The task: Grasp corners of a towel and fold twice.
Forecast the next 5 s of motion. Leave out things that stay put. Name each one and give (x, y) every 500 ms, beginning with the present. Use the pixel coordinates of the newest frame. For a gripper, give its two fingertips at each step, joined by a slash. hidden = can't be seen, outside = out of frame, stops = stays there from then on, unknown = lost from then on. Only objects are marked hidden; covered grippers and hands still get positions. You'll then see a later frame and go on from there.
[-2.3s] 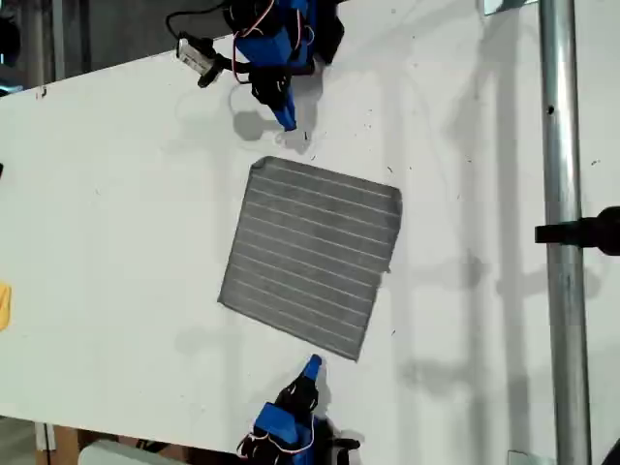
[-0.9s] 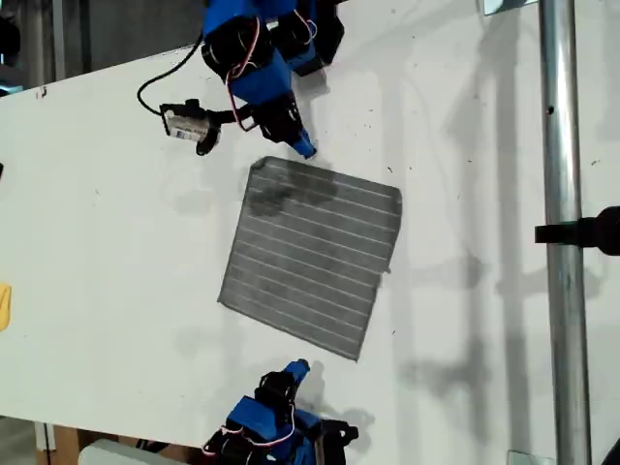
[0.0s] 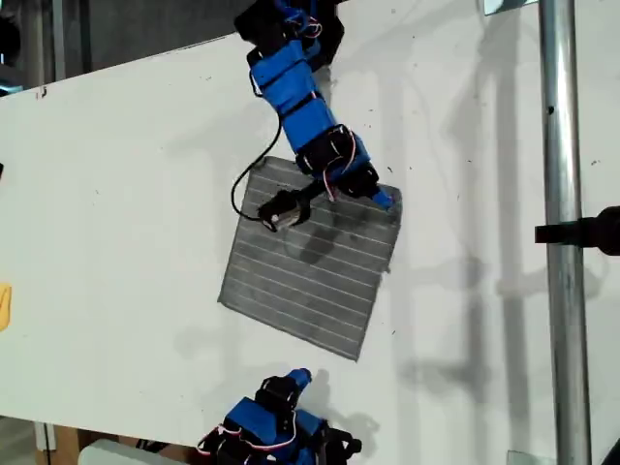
robot's left gripper: (307, 367)/(307, 367) (309, 367)/(309, 367) (309, 367)/(309, 367) (310, 367)/(310, 367) (311, 366)/(310, 367) (320, 355)/(307, 375) (349, 349)/(338, 369) (351, 345)/(350, 348) (350, 341)/(350, 341) (338, 354)/(330, 377) (351, 343)/(344, 365)
robot's right gripper: (360, 171)/(378, 196) (369, 175)/(385, 198) (365, 179)/(383, 203) (373, 196)/(381, 207) (374, 202)/(374, 202) stops

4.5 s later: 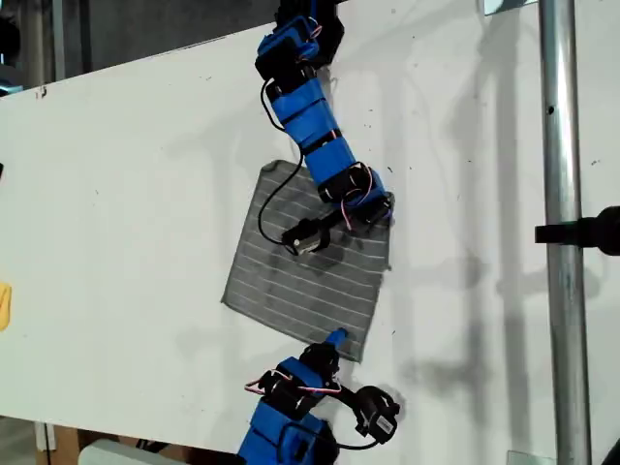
gray striped towel: (311, 259) (311, 259) (310, 261) (325, 266) (328, 261) (311, 249) (285, 243) stops
robot's left gripper: (338, 354)/(330, 376) (350, 344)/(342, 366) (354, 338)/(354, 338) (349, 347)/(348, 348) (339, 347)/(338, 347) (283, 315)/(283, 315) (239, 303)/(239, 303) (264, 314)/(262, 317) (275, 316)/(267, 334) (267, 345)/(259, 371) (305, 380)/(305, 394)
robot's right gripper: (374, 206)/(374, 206) (374, 205)/(375, 205) (377, 205)/(377, 205) (390, 208)/(390, 208) (386, 199)/(386, 200) (317, 150)/(317, 150) (271, 147)/(271, 148) (304, 161)/(305, 161) (317, 173)/(318, 176) (310, 123)/(311, 150) (347, 75)/(341, 117)

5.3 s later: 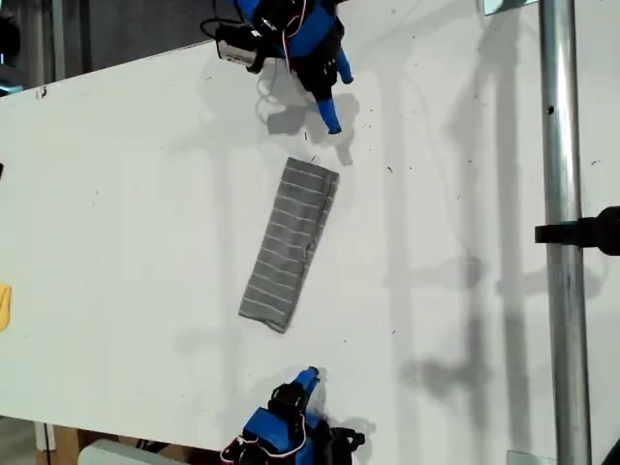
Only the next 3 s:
gray striped towel: (289, 244) (289, 245) (289, 246) (286, 227) (284, 204) (296, 213) (292, 238)
robot's left gripper: (315, 370)/(314, 375) (323, 361)/(323, 361) stops
robot's right gripper: (343, 80)/(334, 122) (308, 134)/(299, 166) (319, 173)/(313, 201) (282, 174)/(281, 176) (274, 135)/(274, 136) (279, 212)/(279, 212) (248, 220)/(242, 231)

